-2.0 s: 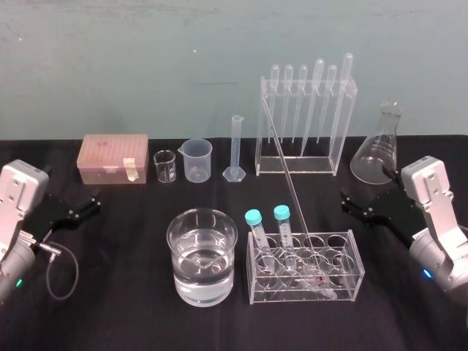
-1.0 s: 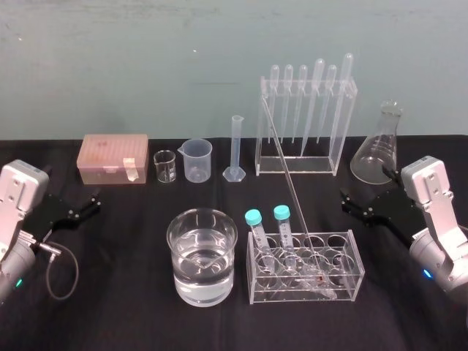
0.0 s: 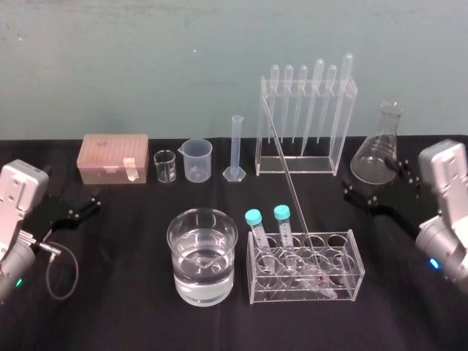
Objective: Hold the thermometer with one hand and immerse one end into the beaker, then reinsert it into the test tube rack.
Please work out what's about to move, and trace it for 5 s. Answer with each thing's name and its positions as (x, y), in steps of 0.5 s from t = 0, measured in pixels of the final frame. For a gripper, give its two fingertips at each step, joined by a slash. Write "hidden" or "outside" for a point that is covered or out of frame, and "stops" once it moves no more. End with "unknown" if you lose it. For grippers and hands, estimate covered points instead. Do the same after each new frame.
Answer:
glass thermometer: (292, 188) (292, 188) (292, 188) (292, 188) (292, 188) (292, 188) (293, 188) (294, 187) (298, 173) (308, 138) (318, 103)
robot's right gripper: (338, 176)/(378, 157) (325, 129)/(359, 118) (267, 148)/(297, 130) (243, 156)/(273, 137) (242, 148)/(272, 128) (243, 146)/(269, 128) (249, 141)/(263, 132) (258, 138)/(260, 137) (260, 128)/(263, 127) (288, 104)/(290, 103) (302, 58)/(305, 56)

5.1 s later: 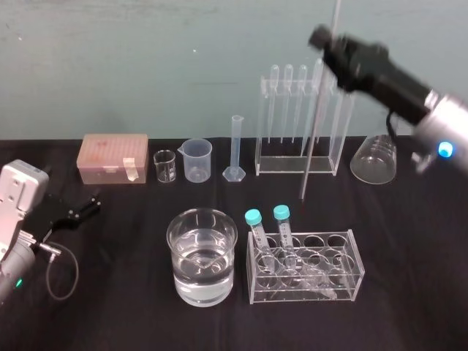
glass thermometer: (320, 97) (244, 102) (196, 119) (192, 155) (187, 190) (191, 190) (194, 191) (194, 192) stops
robot's right gripper: (306, 31)/(308, 30) outside (154, 78)/(155, 76) (153, 131)/(154, 128) (151, 143)/(152, 141) (154, 144)/(155, 142) (156, 145)/(157, 143) (156, 147)/(157, 144) stops

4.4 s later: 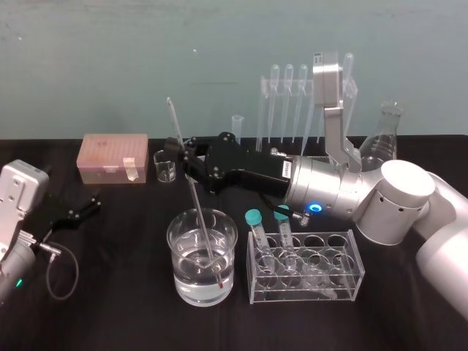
glass thermometer: (195, 193) (195, 195) (196, 196) (196, 197) (196, 197) (196, 193) (197, 189) (197, 190) (197, 192) (196, 193) (204, 122)
robot's right gripper: (157, 149)/(158, 146) (157, 150)/(158, 147) (157, 153)/(159, 150) (158, 155)/(160, 152) (158, 155)/(159, 152) (158, 157)/(159, 155) (158, 145)/(159, 143) (161, 145)/(162, 142) (160, 149)/(161, 146) (158, 151)/(160, 148) (163, 69)/(165, 67)

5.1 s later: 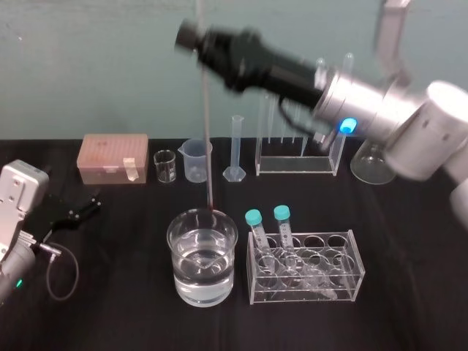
glass thermometer: (205, 105) (287, 74) (332, 72) (322, 112) (313, 152) (308, 175) (306, 184) (303, 185) (291, 189) stops
robot's right gripper: (169, 37)/(170, 35) outside (320, 28)/(323, 27) (308, 81)/(310, 79) (293, 105)/(295, 103) (283, 127)/(285, 126) (280, 134)/(282, 132) (279, 133)/(281, 132) (271, 136)/(283, 126) (275, 126)/(302, 107) (345, 152)/(386, 139)

